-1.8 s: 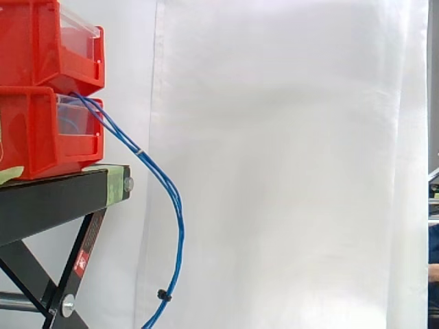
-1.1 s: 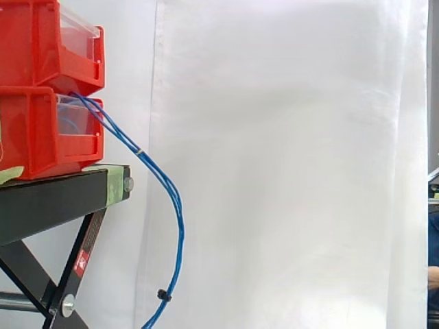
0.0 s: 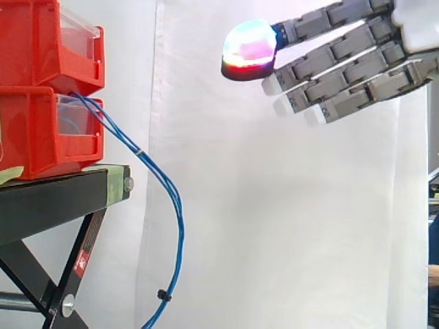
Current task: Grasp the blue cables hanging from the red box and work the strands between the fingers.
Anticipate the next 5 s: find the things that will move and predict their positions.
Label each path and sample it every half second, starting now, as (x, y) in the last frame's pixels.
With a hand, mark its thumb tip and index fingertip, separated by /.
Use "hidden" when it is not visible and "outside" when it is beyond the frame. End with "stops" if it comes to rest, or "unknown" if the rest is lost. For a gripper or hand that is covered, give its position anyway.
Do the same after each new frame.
blue cable bundle: (174, 197) (174, 197) (174, 197) (174, 197) (174, 197) (174, 197) (174, 197) (174, 197) (174, 197) (165, 198) (158, 197)
five-fingered robot hand: (322, 0)/(230, 55) (319, 48)/(223, 131) (311, 89)/(213, 193) (291, 107)/(195, 200) (265, 115)/(174, 200) (236, 115)/(151, 194) (215, 118)/(135, 193) (204, 126)/(126, 198) (193, 134)/(118, 204) (171, 113)/(92, 198) (164, 104)/(80, 203)

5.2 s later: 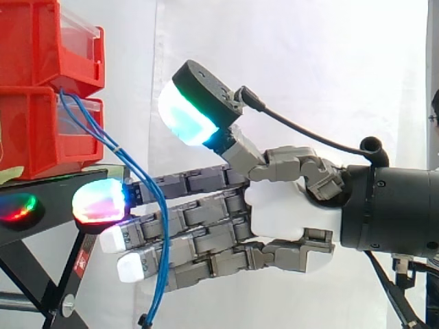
blue cable bundle: (158, 197) (158, 195) (169, 195) (213, 197) (213, 198) (212, 200) (220, 192) (230, 181) (239, 170) (248, 157) (251, 147)
five-fingered robot hand: (163, 102)/(78, 204) (160, 93)/(75, 197) (156, 86)/(71, 191) (144, 86)/(62, 193) (142, 90)/(63, 202) (140, 93)/(64, 211) (142, 86)/(78, 199) (145, 76)/(94, 183) (148, 65)/(109, 165) (151, 50)/(121, 138) (150, 40)/(124, 121)

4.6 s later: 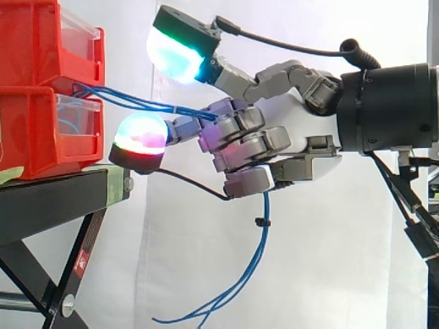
blue cable bundle: (250, 155) (251, 146) (252, 136) (253, 129) (254, 128) (256, 123) (255, 117) (255, 125) (255, 132) (254, 133) (252, 126)
five-fingered robot hand: (152, 47)/(123, 133) (150, 38)/(124, 118) (148, 30)/(125, 104) (147, 25)/(127, 91) (151, 34)/(135, 90) (160, 39)/(147, 88) (159, 38)/(148, 87) (154, 47)/(144, 99) (152, 57)/(144, 110) (147, 57)/(141, 112) (139, 45)/(133, 101)

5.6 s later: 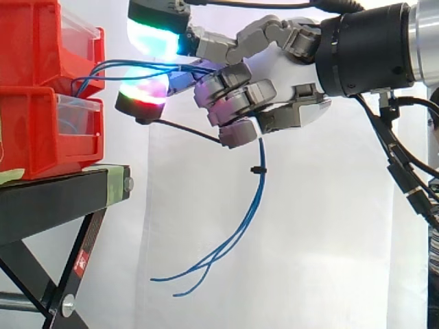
blue cable bundle: (247, 112) (249, 115) (249, 115) (250, 115) (251, 115) (251, 116) (250, 116) (250, 115) (250, 115) (253, 114) (256, 112)
five-fingered robot hand: (132, 35)/(127, 82) (132, 38)/(128, 86) (131, 49)/(128, 87) (130, 56)/(128, 89) (130, 62)/(128, 91) (129, 62)/(129, 92) (127, 61)/(130, 93) (127, 53)/(130, 86) (130, 41)/(129, 78) (131, 38)/(131, 78) (134, 30)/(136, 72)

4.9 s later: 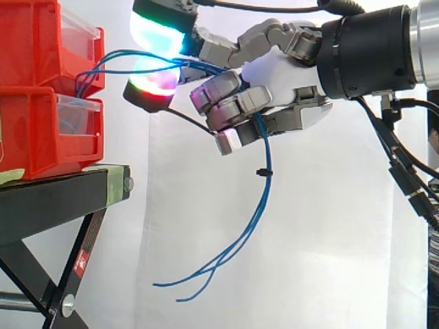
blue cable bundle: (256, 112) (258, 112) (258, 112) (256, 113) (256, 113) (256, 114) (254, 115) (261, 115) (268, 113) (275, 112) (279, 109)
five-fingered robot hand: (134, 29)/(136, 72) (132, 33)/(136, 74) (131, 36)/(136, 76) (130, 39)/(137, 78) (130, 40)/(137, 79) (134, 35)/(138, 77) (134, 35)/(138, 77) (134, 33)/(142, 72) (133, 32)/(142, 70) (132, 33)/(142, 70) (133, 29)/(140, 71)

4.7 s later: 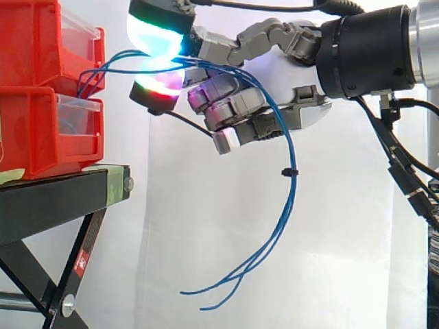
blue cable bundle: (277, 112) (280, 107) (282, 103) (283, 101) (284, 101) (286, 106) (293, 111) stops
five-fingered robot hand: (132, 33)/(142, 70) (133, 27)/(139, 72) (135, 20)/(137, 75) (134, 29)/(136, 77) (131, 49)/(135, 79) (132, 75)/(133, 81) (153, 123)/(131, 79) (141, 96)/(130, 77) (136, 57)/(130, 76) (135, 28)/(131, 75) (134, 33)/(133, 75)

